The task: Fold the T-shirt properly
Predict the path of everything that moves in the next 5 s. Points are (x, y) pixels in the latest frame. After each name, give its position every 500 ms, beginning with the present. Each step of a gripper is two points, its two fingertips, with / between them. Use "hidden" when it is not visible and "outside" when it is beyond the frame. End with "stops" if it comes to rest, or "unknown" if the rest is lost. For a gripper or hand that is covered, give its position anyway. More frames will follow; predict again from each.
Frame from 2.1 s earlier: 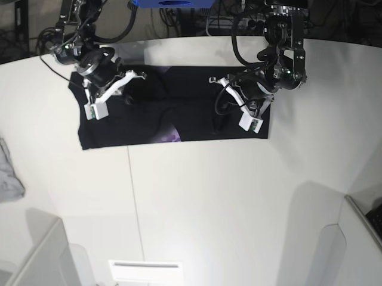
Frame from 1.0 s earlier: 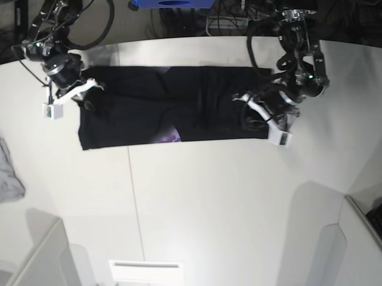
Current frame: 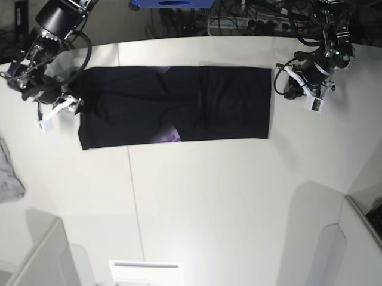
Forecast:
black T-shirt with sun print: (173, 106) (173, 106) (170, 106) (171, 108) (184, 110) (200, 108) (205, 109) (205, 108) stops
robot's left gripper: (285, 98)/(285, 98) (281, 97)/(281, 97) (266, 105)/(265, 105) (236, 102)/(235, 102) (239, 105)/(239, 105) (243, 106)/(243, 106) (245, 104)/(245, 104) (247, 102)/(247, 102) (248, 102)/(247, 102) (248, 102)/(248, 102) (295, 96)/(294, 96)
robot's right gripper: (89, 116)/(73, 109) (104, 113)/(88, 108) (102, 107)/(100, 107) (104, 122)/(102, 122) (150, 120)/(148, 120) (193, 114)/(191, 114) (214, 117)/(212, 117) (211, 116)/(209, 116) (213, 116)/(211, 116) (221, 115)/(218, 115) (232, 114)/(209, 113)

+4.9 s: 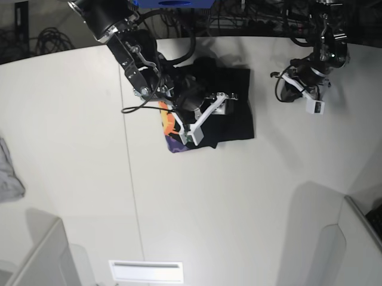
black T-shirt with sun print: (207, 106) (207, 105) (208, 103) (208, 103) (208, 103) (208, 103) (206, 104) (203, 102) (201, 101) (199, 100) (198, 100)
robot's left gripper: (281, 101)/(281, 101) (316, 99)/(316, 99) (318, 99)/(318, 99) (315, 92)/(315, 92) (274, 100)/(263, 96) (259, 111)/(237, 105) (246, 114)/(231, 113) (235, 109)/(232, 109) (231, 112)/(227, 110) (217, 119)/(215, 115) (208, 129)/(207, 124)
robot's right gripper: (229, 114)/(210, 113) (246, 117)/(223, 117) (271, 121)/(248, 125) (251, 139)/(227, 145) (147, 131)/(147, 131) (123, 121)/(123, 121) (123, 120)/(123, 120) (123, 121)/(123, 121) (95, 116)/(95, 115) (71, 102)/(71, 102) (68, 89)/(67, 89)

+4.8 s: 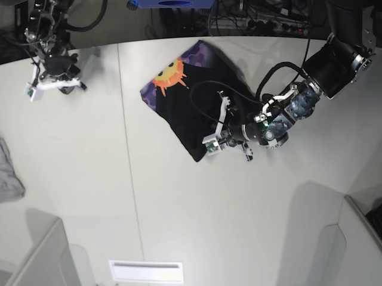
black T-shirt with sun print: (198, 100) (198, 99) (183, 110) stops
robot's left gripper: (214, 129)/(212, 125) (199, 132)/(199, 128) (180, 135)/(180, 131) (178, 138)/(178, 134) (177, 161)/(177, 137) (147, 178)/(149, 152) (208, 149)/(208, 148) (227, 97)/(227, 96) (234, 39)/(234, 39) outside outside
robot's right gripper: (65, 95)/(65, 95) (70, 82)/(70, 82) (74, 81)/(74, 80) (74, 81)/(74, 80) (76, 78)/(76, 78) (76, 78)/(76, 78) (81, 86)/(81, 86) (71, 72)/(71, 72) (71, 33)/(71, 33) outside outside

